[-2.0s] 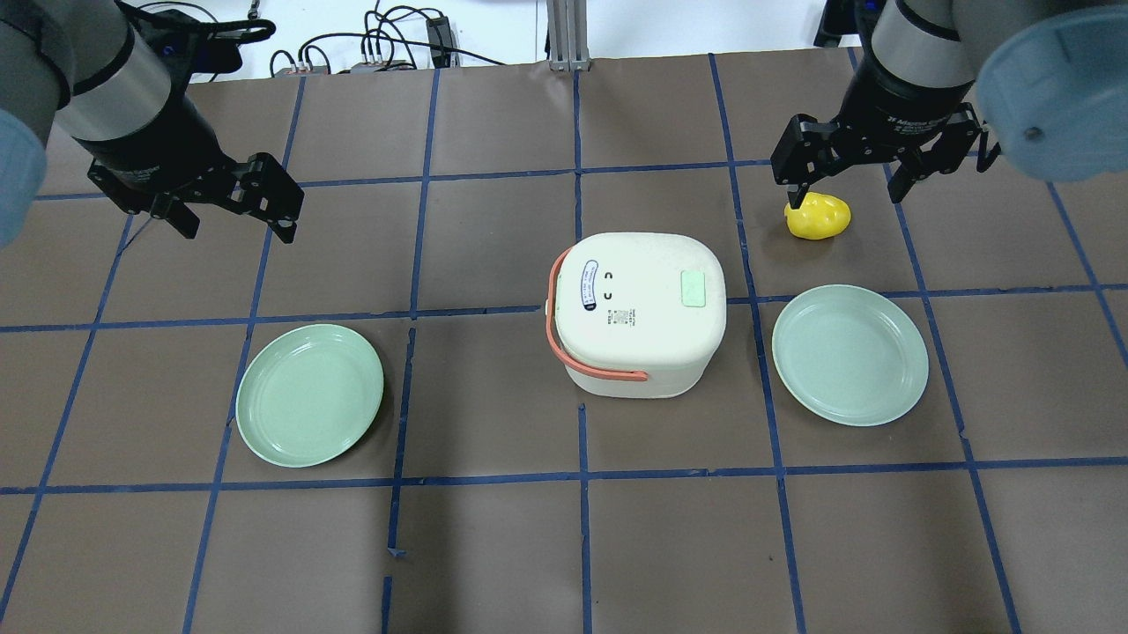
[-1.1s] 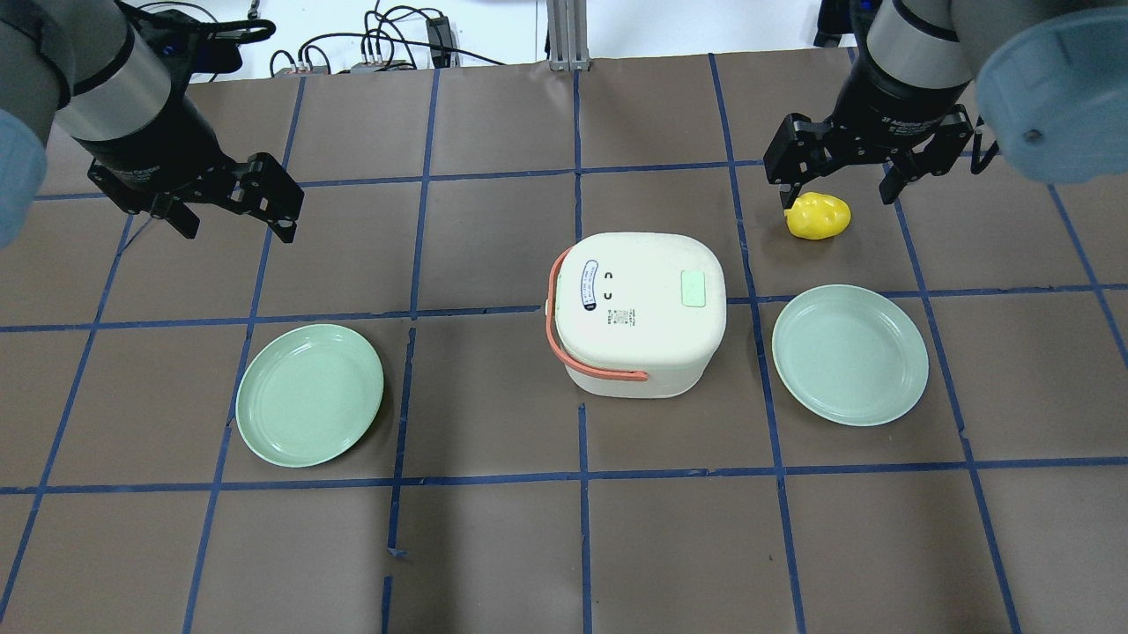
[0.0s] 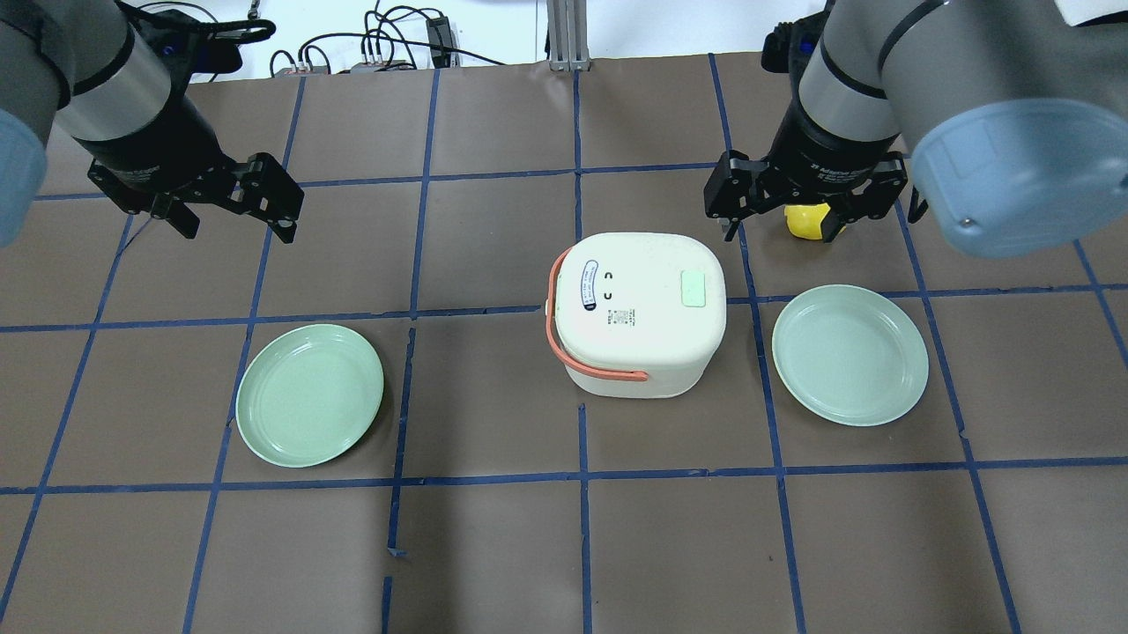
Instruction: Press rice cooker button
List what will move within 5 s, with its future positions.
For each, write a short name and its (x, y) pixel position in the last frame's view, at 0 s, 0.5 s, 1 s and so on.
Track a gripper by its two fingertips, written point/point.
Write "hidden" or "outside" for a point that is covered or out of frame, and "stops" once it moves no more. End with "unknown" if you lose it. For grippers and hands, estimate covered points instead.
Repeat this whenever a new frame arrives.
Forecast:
robot's right gripper: (733, 229)/(821, 233) (726, 222)/(813, 224) (741, 206)/(828, 205) (741, 200)/(828, 198) stops

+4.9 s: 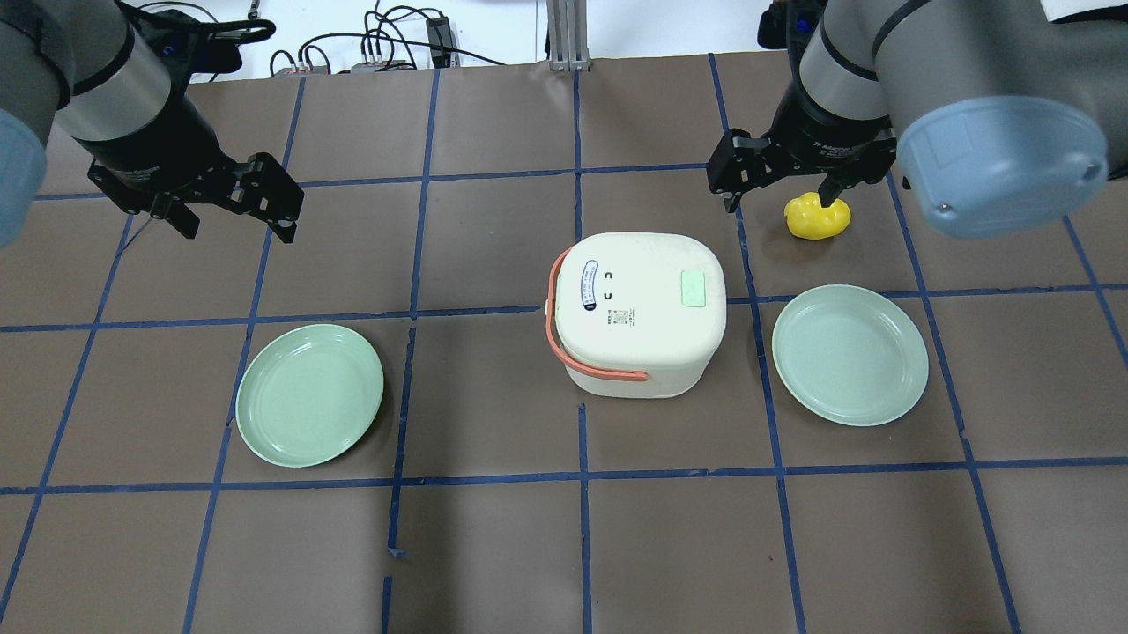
white rice cooker lid: (640, 299) (640, 299) (640, 299) (640, 299) (640, 299) (640, 299) (640, 299) (640, 299) (641, 299) (640, 295) (629, 270)
robot's right gripper: (734, 202)/(820, 201) (734, 202)/(820, 201) (734, 202)/(819, 201) (729, 210)/(814, 210) (699, 251)/(760, 254) (705, 263)/(712, 264) (698, 270)/(699, 270) (695, 276)/(695, 276) (694, 283)/(695, 283) (695, 274)/(698, 274) (701, 198)/(753, 200)

